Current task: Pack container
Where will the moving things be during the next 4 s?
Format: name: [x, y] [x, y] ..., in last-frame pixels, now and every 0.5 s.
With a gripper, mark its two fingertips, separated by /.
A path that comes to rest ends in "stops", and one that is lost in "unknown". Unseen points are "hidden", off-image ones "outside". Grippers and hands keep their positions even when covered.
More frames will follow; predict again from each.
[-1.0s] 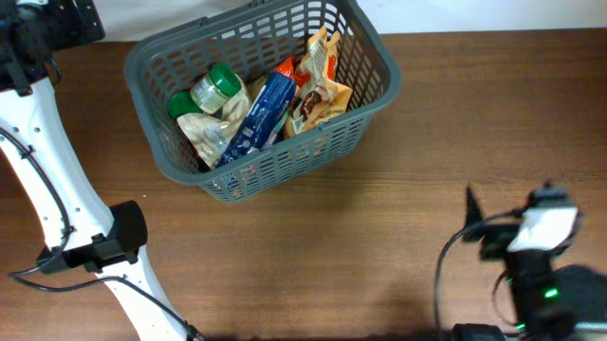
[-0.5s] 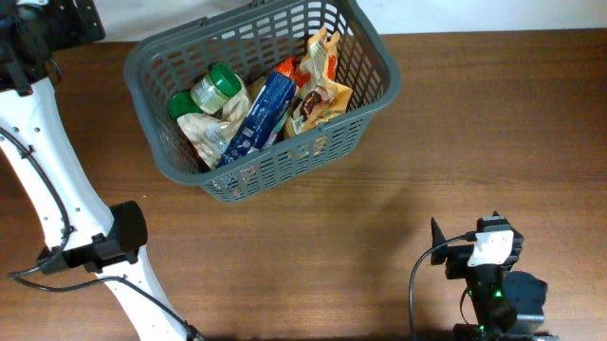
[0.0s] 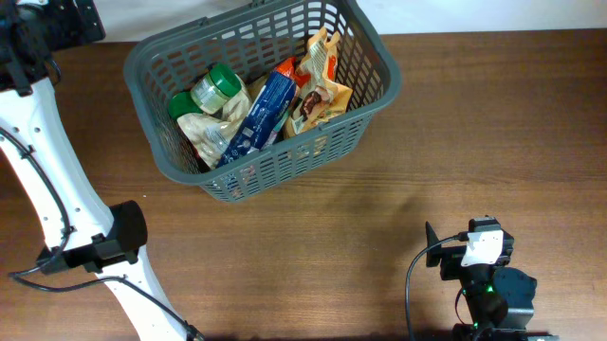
robot's left gripper: [25, 26]/[89, 11] [25, 26]/[89, 11] [26, 27]/[90, 12] [31, 72]/[112, 61] [9, 148]/[103, 132] [158, 199]/[215, 203] [176, 212]/[227, 218] stops

